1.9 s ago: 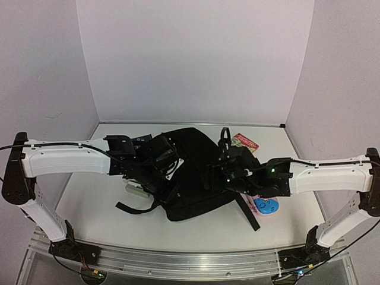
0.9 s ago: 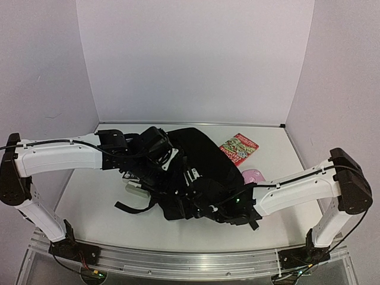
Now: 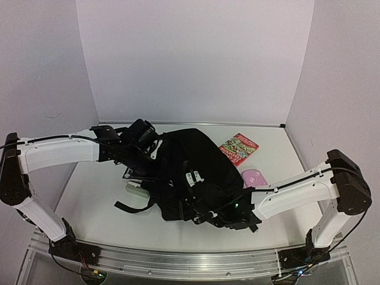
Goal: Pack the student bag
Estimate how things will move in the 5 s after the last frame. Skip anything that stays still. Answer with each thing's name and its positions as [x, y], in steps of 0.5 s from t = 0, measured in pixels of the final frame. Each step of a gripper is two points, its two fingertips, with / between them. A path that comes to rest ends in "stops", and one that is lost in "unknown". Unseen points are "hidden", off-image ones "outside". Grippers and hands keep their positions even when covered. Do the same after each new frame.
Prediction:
black backpack: [192, 175] [192, 176] [192, 176] [192, 177] [192, 177] [192, 177] [190, 171] [176, 140] [177, 156] stops
robot's left gripper: [165, 179]/[165, 179] [164, 170]/[164, 170] [160, 159]/[160, 159] [163, 157]/[164, 157] [157, 141]/[171, 139] [144, 152]/[156, 145] [156, 146]/[156, 146] [166, 111]/[166, 111] [172, 158]/[172, 158] [170, 160]/[170, 160] [168, 160]/[172, 162]
robot's right gripper: [181, 198]/[181, 198] [181, 200]/[181, 200] [181, 201]/[181, 201] [181, 200]/[181, 200] [174, 173]/[198, 171] [215, 163]/[238, 166] [220, 163]/[243, 169] [220, 146]/[242, 155] [215, 121]/[232, 137] [209, 120]/[221, 134] [208, 125]/[208, 125]

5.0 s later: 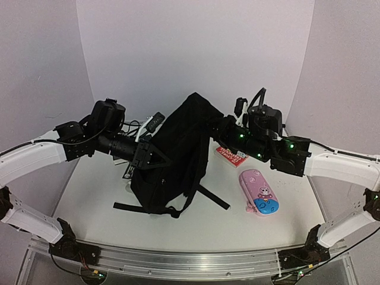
black backpack: [175, 156] [186, 159] [197, 163] [204, 162] [203, 162] [202, 161] [204, 156] [208, 148] stops
robot's left gripper: [169, 162]/[171, 163] [156, 121]/[167, 121] [160, 127]/[171, 125] [169, 125]/[177, 122] [185, 139]/[191, 136] [185, 139]/[191, 136] [183, 142]/[188, 140] [174, 167]/[181, 169] [179, 167]/[186, 169] [186, 163]/[192, 165] [191, 160]/[191, 160]
robot's right gripper: [207, 125]/[208, 126] [222, 114]/[223, 114] [213, 115]/[213, 115] [220, 114]/[220, 114] [223, 108]/[232, 115] [222, 128]/[233, 133] [213, 148]/[213, 148] [223, 132]/[223, 132] [221, 133]/[221, 133] stops

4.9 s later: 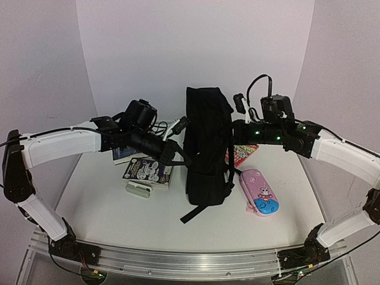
black backpack: [208, 147] [207, 145] [206, 143] [206, 143] [205, 143] [205, 143] [206, 145] [210, 154] stops
robot's left gripper: [191, 163]/[191, 163] [192, 138]/[192, 138] [199, 122]/[199, 122] [203, 119]/[203, 119] [202, 118]/[202, 118] [202, 119]/[202, 119] [203, 113]/[203, 113] [178, 90]/[178, 90] [170, 96]/[170, 96] [182, 105]/[182, 105] [181, 107]/[181, 107]
robot's right gripper: [219, 133]/[219, 133] [218, 133]/[218, 133] [217, 138]/[228, 139] [207, 138]/[222, 139] [193, 138]/[210, 139] [192, 140]/[207, 142] [204, 142]/[204, 142] [220, 156]/[220, 156] [219, 153]/[232, 151] [191, 103]/[222, 102] [206, 109]/[212, 107]

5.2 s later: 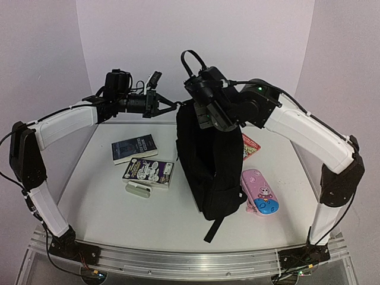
black backpack: [211, 157] [214, 158] [210, 162] [213, 158] [215, 155] [216, 156] [215, 156] [211, 156] [206, 156] [201, 156] [199, 156]
robot's left gripper: [175, 107]/[175, 107] [172, 125]/[172, 125] [170, 145]/[170, 145] [150, 135]/[160, 128] [164, 141]/[179, 134] [177, 145]/[193, 139] [186, 147]/[192, 145] [179, 142]/[180, 142] [169, 141]/[170, 140] [169, 142]/[169, 141] [166, 143]/[167, 143]
robot's right gripper: [212, 107]/[212, 107] [225, 103]/[225, 103] [227, 106]/[227, 106] [235, 105]/[235, 105] [235, 104]/[235, 104] [232, 109]/[232, 109] [233, 111]/[233, 111] [238, 110]/[238, 110] [224, 105]/[248, 111] [273, 119]/[294, 129] [268, 179]/[285, 187]

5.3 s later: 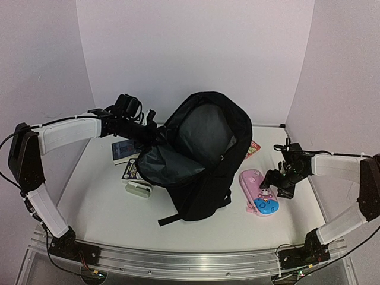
pink and blue pencil case: [259, 192] [255, 191] [251, 189] [244, 179] [228, 137] [210, 100] [187, 132] [192, 156] hidden [191, 183] [191, 183]
robot's left gripper: [165, 144]/[166, 143] [165, 144]/[166, 143] [165, 144]/[166, 143] [165, 145]/[166, 144] [165, 146]/[166, 145] [165, 146]/[166, 145] [166, 145]/[166, 145] [166, 145]/[166, 145] [164, 146]/[165, 146] [160, 149]/[161, 149] [160, 150]/[161, 149]
robot's right gripper: [262, 187]/[277, 194] [253, 194]/[266, 200] [248, 192]/[256, 197] [265, 179]/[267, 180] [288, 102]/[289, 103] [224, 99]/[226, 100] [195, 133]/[198, 132] [194, 158]/[203, 155] [182, 140]/[205, 136] [250, 79]/[271, 89] [240, 129]/[261, 132]

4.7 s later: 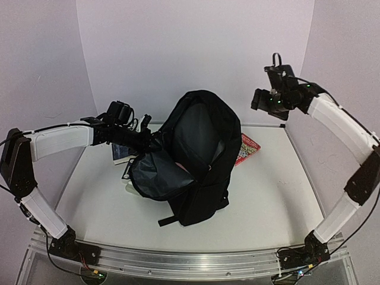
red paperback book: [240, 150] [240, 150] [241, 150] [250, 158] [255, 160] [254, 160] [257, 160] [266, 163] [276, 167] [276, 167] [268, 169]
robot's left gripper: [160, 149]/[161, 149] [160, 150]/[161, 149] [161, 150]/[161, 149] [161, 150]/[162, 150] [161, 150]/[162, 150] [161, 150]/[162, 150] [161, 150]/[162, 150] [159, 152]/[159, 152] [157, 154]/[157, 153] stops
robot's right gripper: [253, 104]/[273, 111] [231, 133]/[251, 136] [223, 144]/[241, 145] [237, 161]/[255, 161] [242, 161]/[262, 163] [240, 166]/[260, 166] [245, 163]/[248, 163] [261, 162]/[261, 162] [265, 170]/[267, 169] [268, 170]/[268, 170] [266, 148]/[266, 148]

